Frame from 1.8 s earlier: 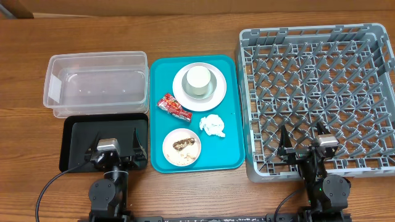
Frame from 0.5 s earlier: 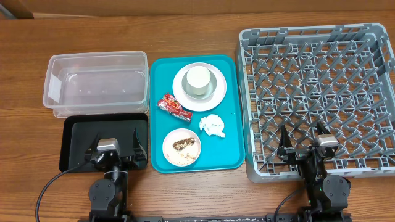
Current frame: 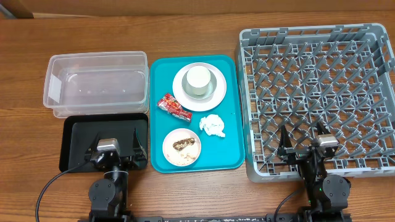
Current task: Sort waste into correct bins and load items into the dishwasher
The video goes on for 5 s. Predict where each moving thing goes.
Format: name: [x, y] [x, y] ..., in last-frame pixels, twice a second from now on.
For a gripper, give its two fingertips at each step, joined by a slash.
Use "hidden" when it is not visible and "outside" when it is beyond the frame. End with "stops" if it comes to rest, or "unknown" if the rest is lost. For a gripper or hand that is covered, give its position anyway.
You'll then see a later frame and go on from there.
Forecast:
robot's left gripper: [100, 133]/[133, 129] [100, 133]/[133, 129] [100, 133]/[133, 129] [100, 133]/[133, 129] [100, 133]/[133, 129] [100, 133]/[133, 129] [100, 133]/[133, 129] [102, 132]/[135, 129] [110, 128]/[146, 133] [118, 123]/[154, 124] [152, 104]/[152, 104]

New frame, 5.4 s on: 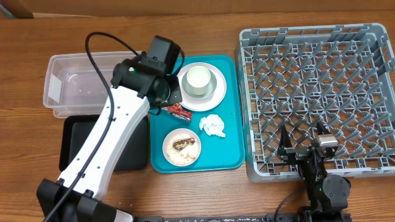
red snack wrapper: [175, 108] [175, 108] [175, 108] [176, 110] [178, 115] [180, 118] [166, 100] [149, 76] [118, 81] [99, 85] [98, 87]
robot's left gripper: [163, 98]/[165, 97] [165, 106]/[177, 102] [168, 112]/[181, 108] [169, 116]/[183, 111] [170, 119]/[183, 115] [174, 118]/[179, 116] [176, 108]/[176, 108] [142, 71]/[142, 71] [94, 78]/[95, 78] [77, 86]/[99, 68] [104, 86]/[129, 72]

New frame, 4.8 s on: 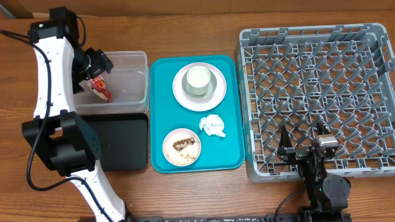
crumpled white napkin: [212, 125] [212, 125] [212, 125] [212, 125] [212, 127] [212, 125] [212, 121] [166, 78] [124, 82] [126, 86] [129, 89]
robot's left gripper: [86, 90]/[110, 73] [152, 80]/[181, 73] [201, 97]/[228, 105] [201, 109]/[226, 117] [204, 121]/[226, 128] [207, 129]/[220, 132] [213, 119]/[213, 120] [161, 75]/[161, 75] [119, 81]/[123, 80] [111, 86]/[133, 77] [158, 101]/[181, 100]

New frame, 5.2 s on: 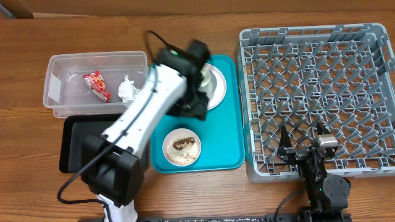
small pinkish-white bowl: [181, 147] [181, 147] [181, 147] [181, 147] [181, 147] [179, 142] [150, 131] [118, 122] [104, 126] [107, 127] [104, 126]
brown food scrap: [183, 144] hidden hidden hidden hidden hidden hidden [119, 122] [101, 127] [105, 135] [101, 140]
white rice: [181, 152] [181, 152] [181, 152] [181, 152] [181, 152] [179, 146] [150, 135] [118, 127] [104, 132] [106, 139] [103, 147]
robot's left gripper: [180, 118]/[201, 121] [196, 151]/[208, 156] [194, 155]/[205, 159] [195, 157]/[202, 160] [196, 157]/[198, 158] [194, 155]/[194, 155] [181, 134]/[181, 134] [132, 117]/[132, 117] [116, 118]/[116, 118] [111, 120]/[111, 120] [108, 119]/[108, 119]

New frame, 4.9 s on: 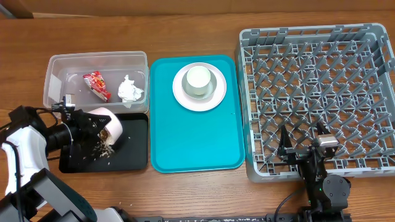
small pinkish-white bowl: [105, 126] [99, 127] [99, 124] [101, 119] [103, 118] [103, 117] [109, 118] [140, 121] [169, 124] [188, 132] [191, 133]
brown food scrap: [103, 138] [93, 151] [93, 162] [93, 162] [93, 162] [93, 162] [93, 162] [93, 162] hidden [93, 162] [93, 162]
white rice: [104, 146] [101, 153] [100, 153] [102, 150] stops
robot's left gripper: [109, 119]/[109, 119] [100, 122]/[100, 122] [99, 118]/[99, 118] [98, 112]/[98, 112] [100, 114]/[100, 114] [100, 112]/[100, 112] [102, 115]/[102, 115] [139, 118]/[139, 118] [182, 122]/[182, 122] [204, 138]/[204, 138] [195, 136]/[208, 139]

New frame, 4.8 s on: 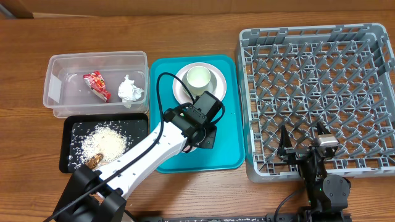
white cup: [199, 80] [199, 80] [199, 80] [199, 80] [197, 67] [195, 55] [184, 44] [175, 44] [179, 46] [201, 57] [218, 66]
robot's left gripper: [200, 137]/[203, 138] [196, 132]/[209, 135] [180, 66]/[193, 64] [182, 79]/[193, 77] [190, 81]/[191, 81] [193, 77]/[193, 77] [169, 46]/[169, 46] [164, 45]/[164, 45] [170, 49]/[170, 49] [193, 58]/[193, 57] [212, 67]/[213, 67]
robot's right gripper: [283, 127]/[317, 123] [283, 127]/[317, 123] [283, 127]/[317, 123] [283, 127]/[317, 123] [283, 127]/[317, 123] [283, 127]/[317, 123] [283, 127]/[316, 123] [275, 130]/[303, 120] [264, 100]/[286, 94] [247, 84]/[252, 76] [239, 94]/[240, 82]

